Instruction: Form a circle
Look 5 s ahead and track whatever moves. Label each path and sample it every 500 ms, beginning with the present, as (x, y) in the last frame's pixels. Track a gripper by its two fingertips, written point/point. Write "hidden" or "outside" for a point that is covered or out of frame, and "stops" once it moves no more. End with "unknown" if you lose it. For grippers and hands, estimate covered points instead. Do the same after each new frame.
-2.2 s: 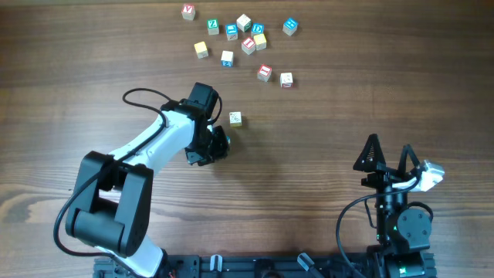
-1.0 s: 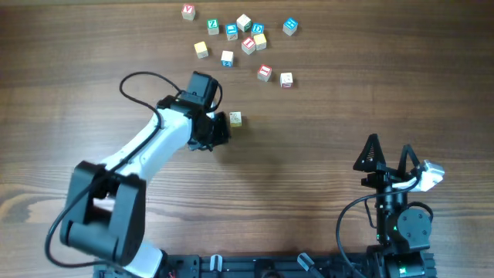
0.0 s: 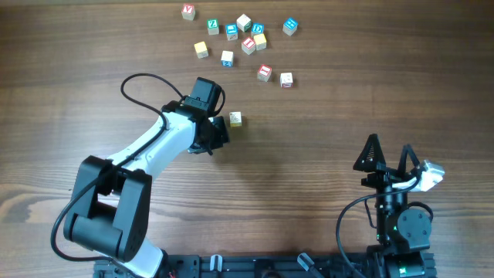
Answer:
robot's left gripper: (217, 142)/(219, 142) (218, 141)/(219, 140) (217, 139)/(217, 139) (224, 142)/(224, 142) (218, 138)/(218, 138) (224, 113)/(224, 113) (223, 119)/(223, 119) (224, 121)/(224, 121) (225, 115)/(226, 115) (204, 132)/(204, 132) (215, 143)/(216, 143)

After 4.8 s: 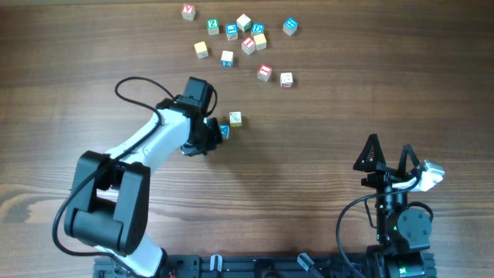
robot's left gripper: (211, 146)/(212, 146) (214, 142)/(214, 142) (216, 138)/(216, 138) (216, 135)/(217, 135) (203, 131)/(219, 128) (218, 136)/(233, 134) (219, 134)/(229, 133) (220, 131)/(230, 132) (220, 130)/(231, 131) (219, 128)/(233, 131) (217, 125)/(234, 128)

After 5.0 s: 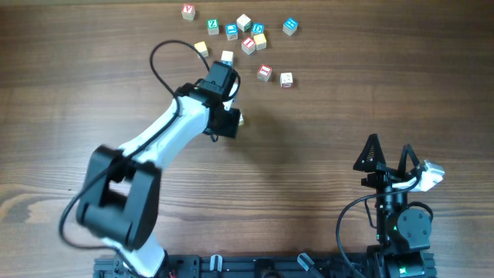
robot's left gripper: (217, 125)/(234, 128) (141, 87)/(177, 74) (136, 90)/(171, 75) stops
robot's right gripper: (373, 135)/(406, 145) (373, 135)/(406, 145) (373, 135)/(406, 145) (374, 135)/(405, 145) (363, 129)/(394, 132) (349, 33)/(395, 36) (321, 20)/(355, 22) (325, 34)/(327, 34) (288, 66)/(303, 65) (283, 76)/(295, 74) (284, 80)/(292, 79)

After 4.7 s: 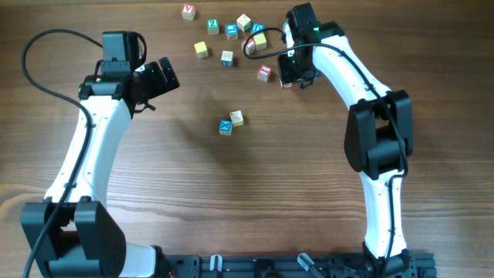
block with green and red letters: (286, 80) (286, 80) hidden (282, 87) (281, 87) (273, 88) (262, 91) (260, 92) (262, 94) (261, 105) (255, 136)
robot's right gripper: (284, 78)/(296, 76) (286, 82)/(291, 81) (270, 96)/(284, 94) (275, 86)/(292, 88) (276, 82)/(291, 84) (280, 84)/(285, 85) (258, 78)/(278, 79) (250, 90)/(269, 90) (255, 91)/(271, 91) (261, 107)/(270, 107) (251, 146)/(260, 144)

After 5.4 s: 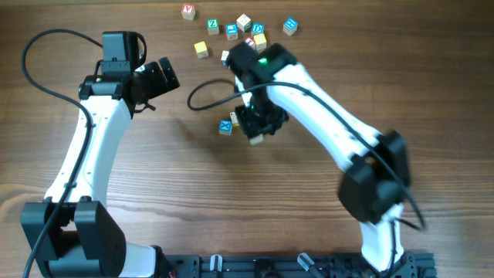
robot's right gripper: (252, 133)/(261, 130) (252, 137)/(261, 134) (250, 132)/(259, 128) (248, 135)/(256, 131) (246, 137)/(258, 131) (246, 136)/(257, 130) (248, 137)/(257, 132) (246, 136)/(258, 130) (250, 139)/(267, 133) (240, 131)/(258, 126) (242, 129)/(259, 124)

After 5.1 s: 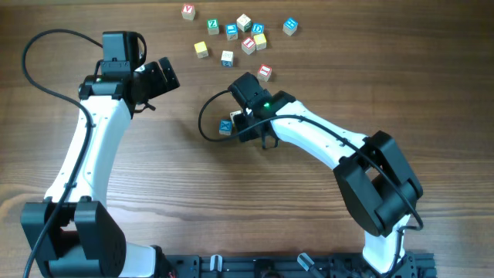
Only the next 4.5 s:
robot's right gripper: (243, 129)/(258, 125) (243, 130)/(258, 125) (243, 129)/(258, 125) (246, 130)/(256, 127) (246, 130)/(256, 127) (241, 129)/(261, 125) (265, 128)/(265, 128) (264, 137)/(264, 137) (262, 103)/(262, 103) (239, 87)/(239, 87)

